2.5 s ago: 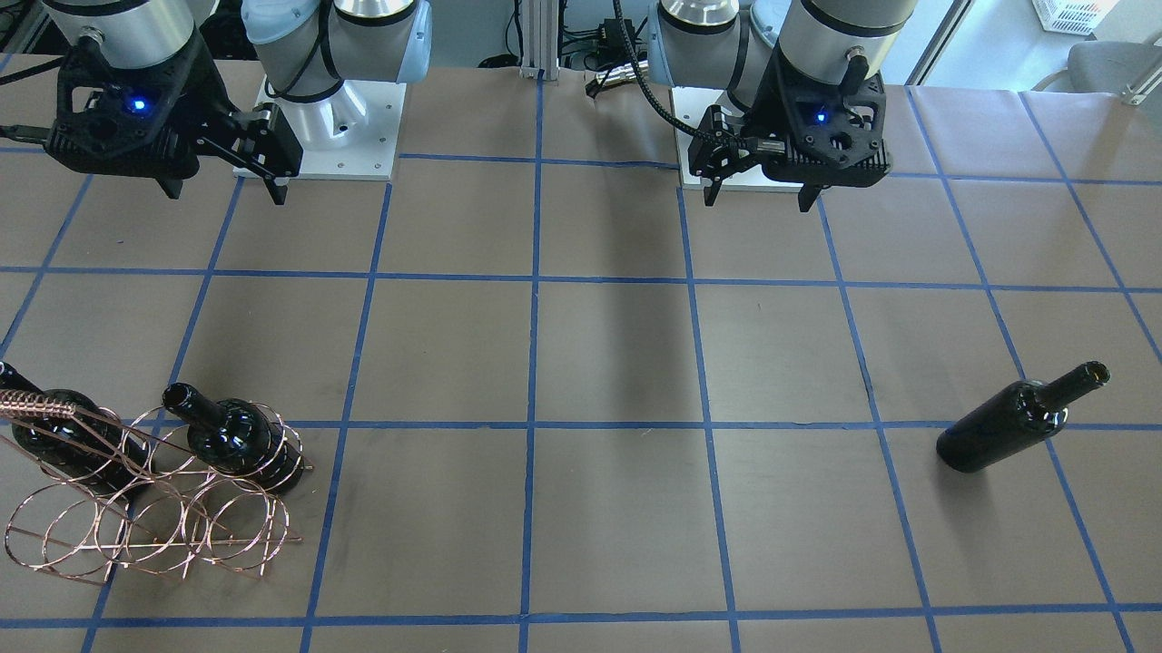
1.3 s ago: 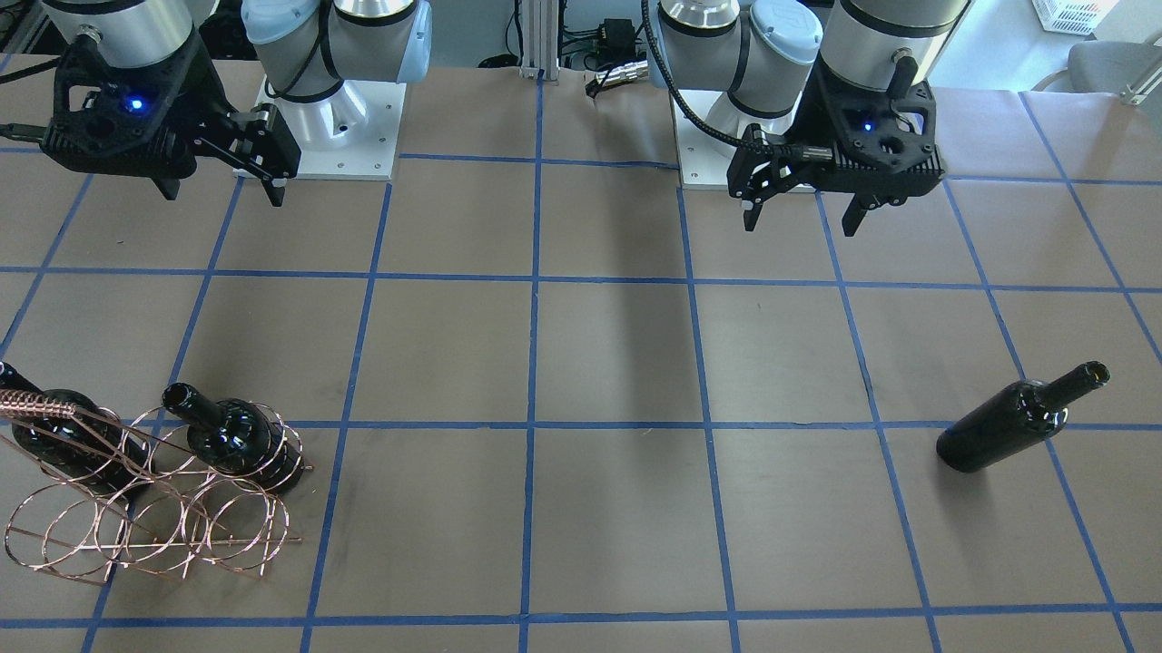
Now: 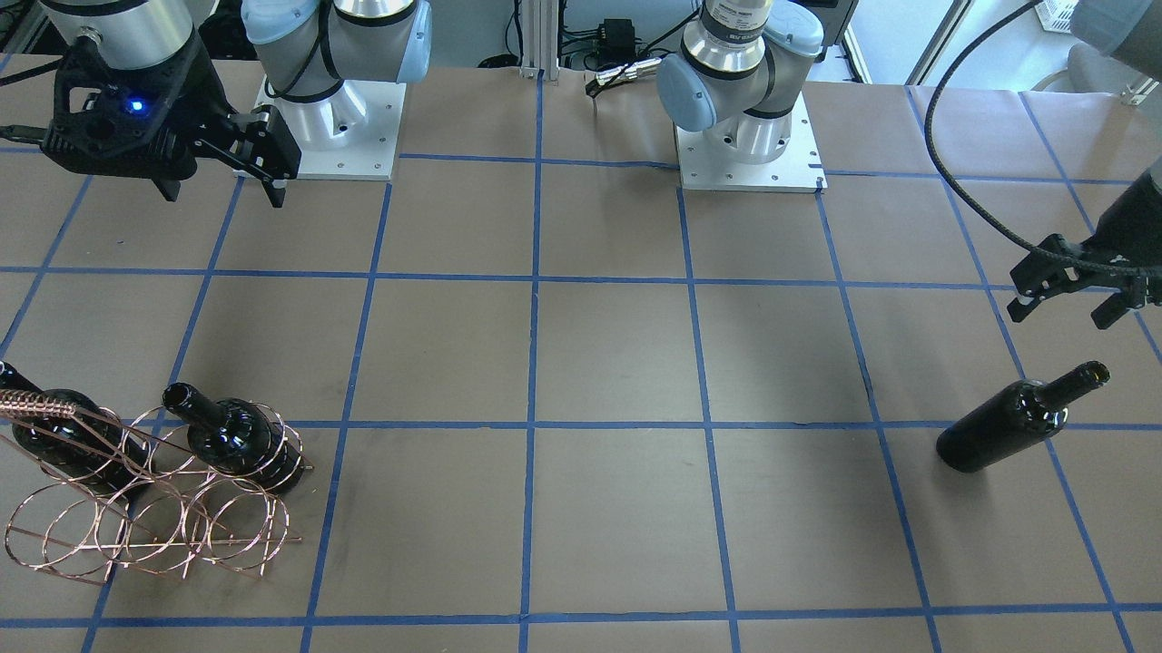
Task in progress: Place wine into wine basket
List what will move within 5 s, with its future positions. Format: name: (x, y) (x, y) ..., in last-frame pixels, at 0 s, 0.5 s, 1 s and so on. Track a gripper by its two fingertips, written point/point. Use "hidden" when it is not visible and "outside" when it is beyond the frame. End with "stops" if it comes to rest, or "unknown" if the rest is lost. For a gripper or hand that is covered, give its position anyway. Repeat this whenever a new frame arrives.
dark wine bottle: (1015, 419) (1015, 419) (1015, 419) (1015, 419) (1015, 419) (1015, 419) (1015, 419) (1015, 419) (992, 420) (962, 422) (874, 387)
robot's left gripper: (1093, 324)/(1013, 317) (1122, 354)/(1046, 354) (1135, 370)/(1061, 373) (1122, 374)/(1051, 380) (1106, 383)/(1041, 387) (1100, 389)/(1051, 393) (1103, 395)/(1061, 397) (1095, 398)/(1061, 400) (1085, 399)/(1060, 399) (1067, 400)/(1040, 399) (945, 362)/(918, 361)

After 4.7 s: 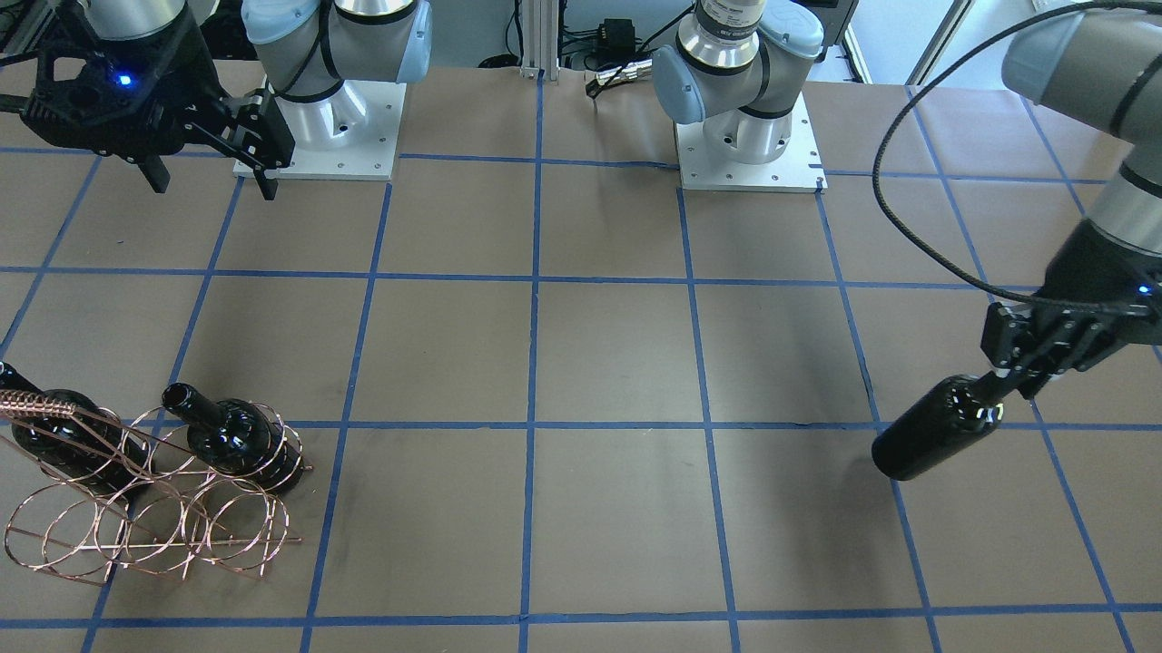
dark wine bottle: (948, 423) (810, 357) (678, 294) (656, 288) (634, 283) (612, 278) (607, 274) (605, 272) stops
robot's left gripper: (1023, 394)/(996, 392) (869, 324)/(843, 324) (711, 259)/(687, 265) (656, 232)/(634, 241) (650, 233)/(630, 245) (641, 237)/(622, 249) (635, 236)/(616, 248) (632, 236)/(613, 248) (631, 236)/(612, 248) (633, 236)/(612, 249) (645, 221)/(596, 250)
robot's right gripper: (274, 200)/(176, 192) (275, 199)/(176, 192) (275, 199)/(177, 192) (275, 201)/(177, 194) (276, 206)/(178, 199) (272, 207)/(174, 200) (271, 212)/(173, 207) (270, 215)/(171, 211) (265, 224)/(164, 219) (262, 228)/(161, 223) (265, 247)/(166, 242)

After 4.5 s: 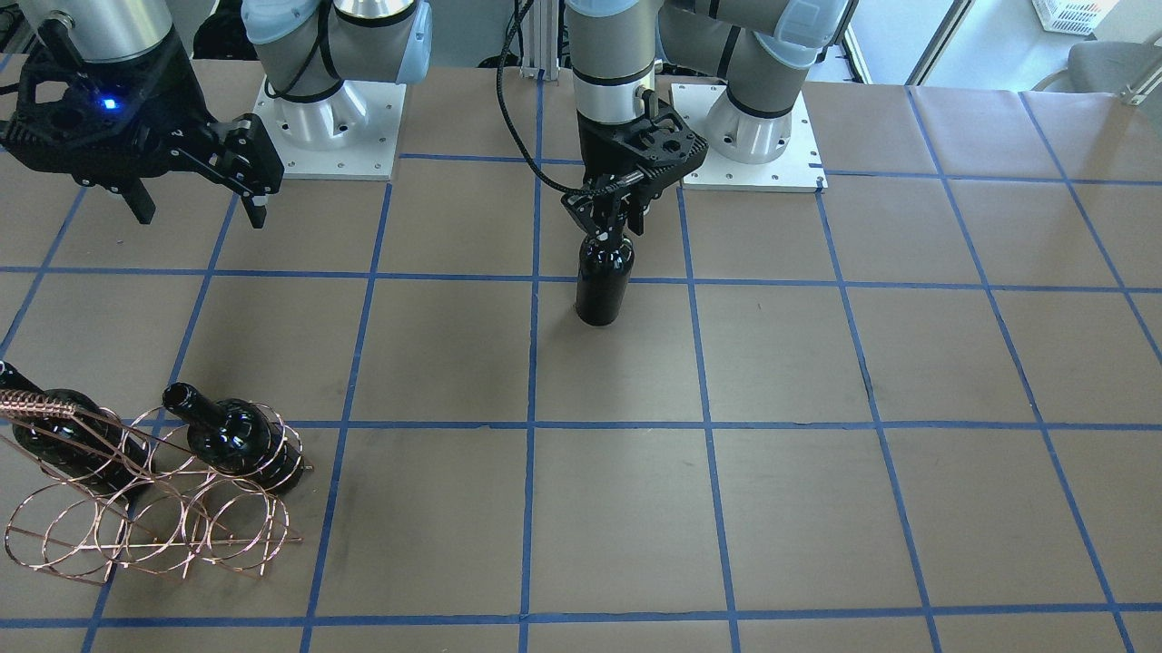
robot's left gripper: (633, 235)/(612, 249) (645, 222)/(597, 250) (664, 220)/(601, 249) (760, 210)/(688, 232) (855, 191)/(776, 192) (864, 190)/(785, 187) (911, 198)/(831, 191) (941, 196)/(858, 193) (932, 201)/(852, 197) (936, 206)/(856, 202) (942, 218)/(862, 215)
robot's right gripper: (263, 227)/(161, 223) (265, 244)/(165, 240) (259, 261)/(161, 256) (259, 255)/(161, 250) (323, 236)/(225, 234) (482, 220)/(394, 220) (602, 196)/(522, 197) (650, 209)/(577, 209) (645, 227)/(580, 224) (643, 230)/(583, 225) (634, 227)/(586, 221)

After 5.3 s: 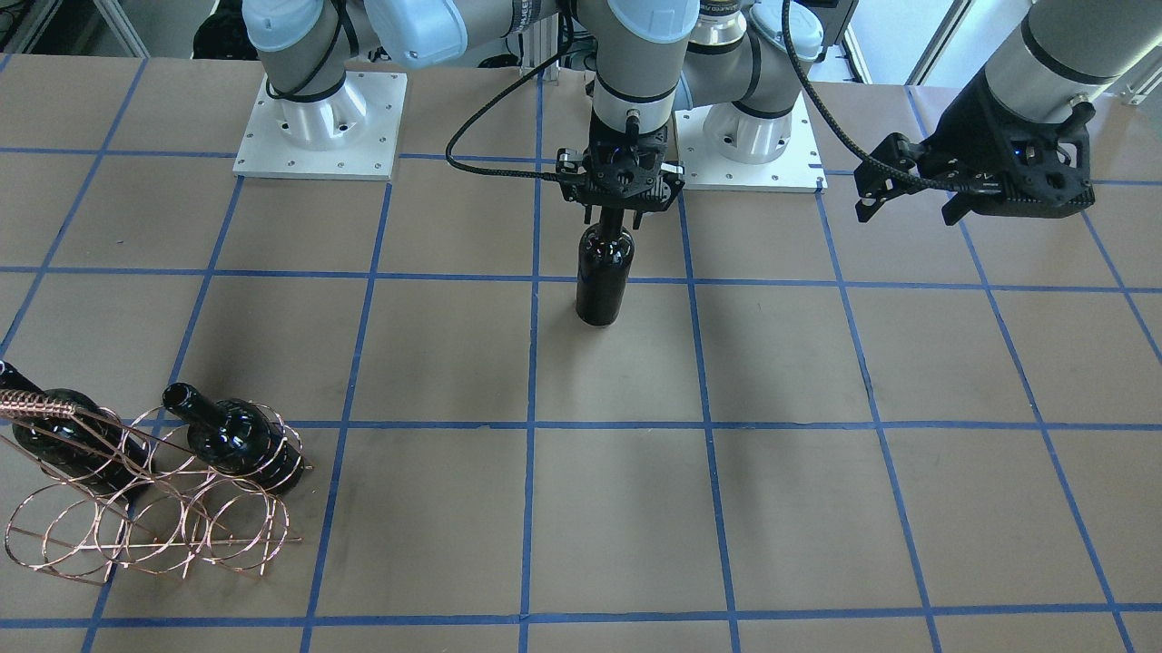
dark wine bottle: (605, 265) (605, 268) (605, 271) (545, 274) (423, 277) (302, 280) (184, 307) (72, 342) (92, 371) (111, 397) (114, 395)
robot's left gripper: (940, 218)/(861, 216) (941, 217)/(862, 215) (939, 215)/(860, 213) (934, 211)/(855, 209) (884, 203)/(802, 203) (800, 199)/(714, 199) (783, 203)/(698, 200) stops
robot's right gripper: (634, 227)/(587, 222) (625, 228)/(597, 224) (626, 227)/(602, 225) (589, 236)/(562, 235) (417, 242)/(385, 244) (210, 201)/(172, 205) (53, 211)/(10, 216) (37, 268)/outside (53, 302)/(10, 310) (78, 336)/(37, 345) (72, 338)/(31, 347)

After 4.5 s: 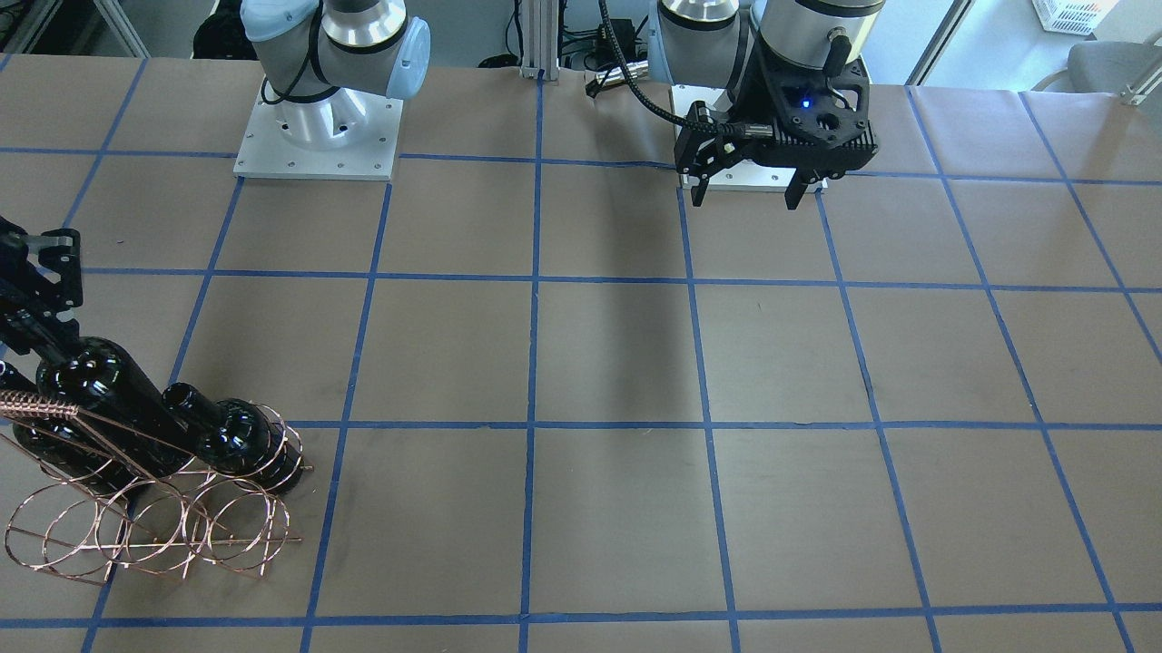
dark wine bottle: (111, 397) (114, 395) (117, 393) (121, 393) (129, 400) (137, 406) (144, 413) (151, 417) (157, 421) stops
robot's right gripper: (75, 334)/(34, 343) (72, 339)/(31, 348) (82, 335)/(42, 344) (92, 336)/(53, 345) (101, 350)/(63, 360) (109, 361)/(72, 372) (119, 372)/(84, 383) (131, 381)/(97, 392) (139, 383)/(99, 396) (134, 328)/(30, 351) (204, 238)/(98, 240)

